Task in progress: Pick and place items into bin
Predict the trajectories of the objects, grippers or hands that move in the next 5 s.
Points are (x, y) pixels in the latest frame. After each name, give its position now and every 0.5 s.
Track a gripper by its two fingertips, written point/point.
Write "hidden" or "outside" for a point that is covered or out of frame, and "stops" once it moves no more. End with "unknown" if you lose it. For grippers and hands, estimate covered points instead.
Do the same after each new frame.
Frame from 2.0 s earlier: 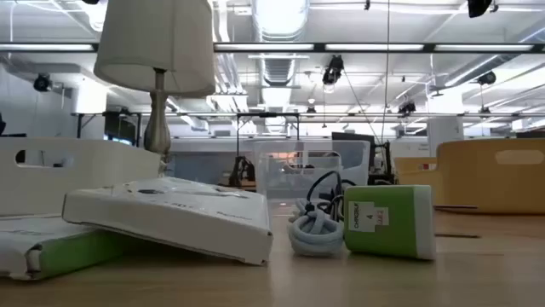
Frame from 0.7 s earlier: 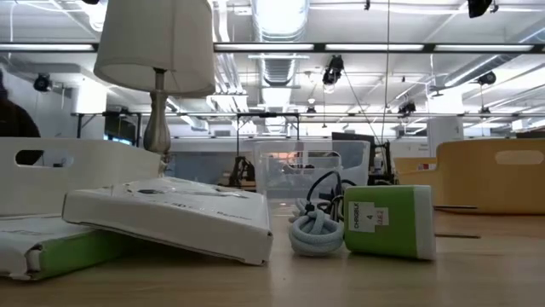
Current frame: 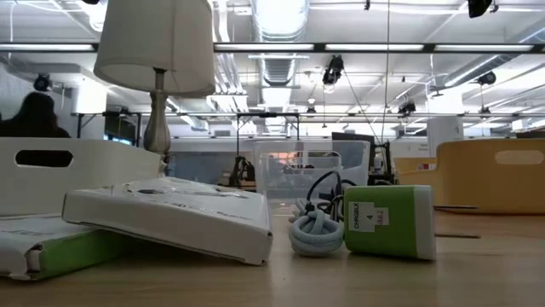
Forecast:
robot's right gripper: outside outside outside outside outside outside (391, 16)/(397, 32) (392, 30)/(401, 49) (408, 19)/(411, 42) (419, 30)/(419, 49) (401, 46)/(407, 63)

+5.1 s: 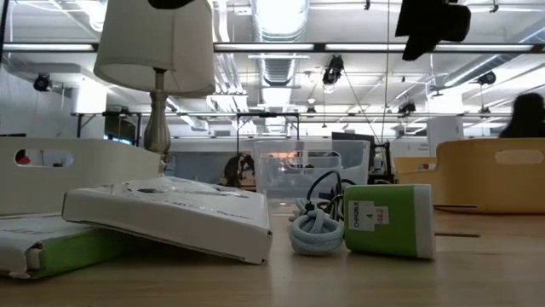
black coiled cable: (339, 199) (339, 199) (339, 199) (339, 199) (339, 199) (335, 192) (331, 183) (298, 148) (224, 73) (220, 11) (228, 1)
robot's right gripper: (394, 46)/(400, 65) (366, 113)/(378, 127) (332, 149)/(363, 162) (318, 190)/(357, 197) (320, 212)/(350, 215) (328, 218)/(346, 219) (331, 217)/(334, 218) (280, 145)/(281, 146) (196, 65)/(197, 67) (200, 6)/(201, 7) outside

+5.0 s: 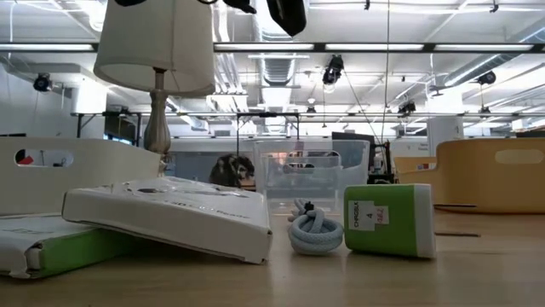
black coiled cable: (228, 1) hidden hidden hidden hidden (165, 45) (110, 99) (55, 153) (44, 164) stops
robot's left gripper: outside outside outside outside outside (154, 25)/(153, 23) (97, 97)/(96, 97) (96, 87)/(92, 85) outside outside (151, 39)/(155, 7)
robot's right gripper: outside outside outside outside outside (316, 5)/(323, 17) (314, 11)/(322, 22) outside/(324, 16) outside outside outside/(425, 16)

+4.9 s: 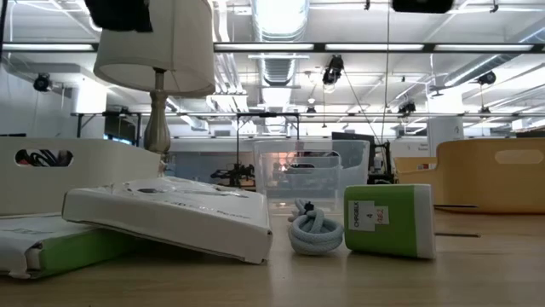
white charger block: hidden hidden hidden hidden hidden hidden (207, 188) (255, 105) (298, 73) (296, 117) (290, 161)
robot's left gripper: (150, 32)/outside (160, 100)/(186, 80) (166, 150)/(202, 140) (169, 175)/(205, 169) (170, 207)/(213, 201) (170, 211)/(208, 207) (188, 193)/(222, 187) (248, 98)/(276, 81) (287, 77)/(307, 64) (281, 119)/(302, 110) (277, 143)/(303, 135)
robot's right gripper: outside/(410, 2) (460, 55)/(460, 58) (445, 50)/(443, 53) (439, 50)/(437, 53) (437, 51)/(435, 53) (437, 51)/(435, 53) (437, 51)/(435, 53) (435, 36)/(433, 39) outside outside outside

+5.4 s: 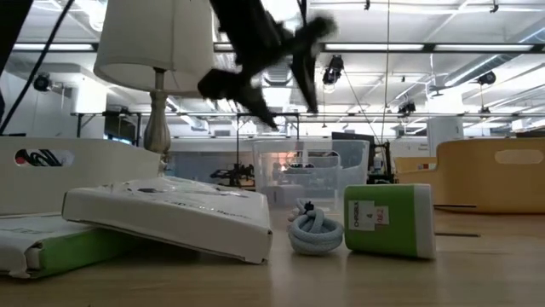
green charger block: (390, 221) (390, 221) (390, 221) (390, 221) (375, 221) (369, 220) (370, 220) (356, 162) (340, 90) (328, 68) (324, 122)
light blue braided cable: (315, 230) (315, 230) (315, 230) (315, 230) (303, 230) (296, 229) stops
robot's left gripper: (278, 127)/(313, 112) (290, 6)/outside outside outside outside outside outside outside outside outside outside
robot's right gripper: outside (447, 5)/(440, 15) (469, 17)/(455, 36) (409, 98)/(400, 117) (363, 197)/(363, 200) (328, 121)/(342, 140) (335, 204)/(350, 199) (345, 239)/(352, 226) (327, 138)/(338, 143) (299, 83)/(310, 87) (297, 147)/(305, 149)

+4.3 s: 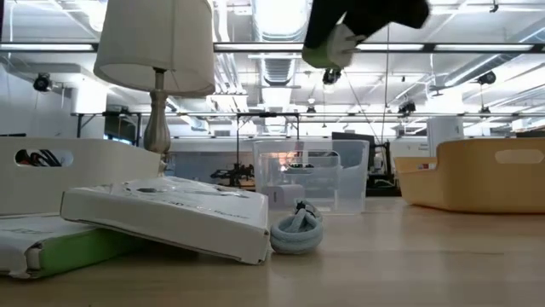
green charger block: (330, 47) (325, 101) (321, 155) (333, 184) (339, 194) stops
light blue braided cable: (296, 229) (296, 229) (296, 229) (296, 229) (296, 229) (296, 229) (304, 228) (314, 227) (323, 226) (330, 223) (336, 221)
flat white box: (164, 219) (164, 219) (164, 219) (164, 219) (164, 219) (164, 219) (174, 219) (185, 219) (192, 220) (178, 221) (165, 223)
robot's right gripper: (310, 53)/(324, 62) (303, 139)/(312, 140) (298, 153)/(311, 153) (304, 92)/(315, 103) (369, 51)/(384, 81) (329, 147)/(367, 161) (282, 210)/(328, 215) (267, 215)/(312, 219) (310, 228)/(346, 222) (303, 233)/(328, 230) (312, 228)/(313, 228)

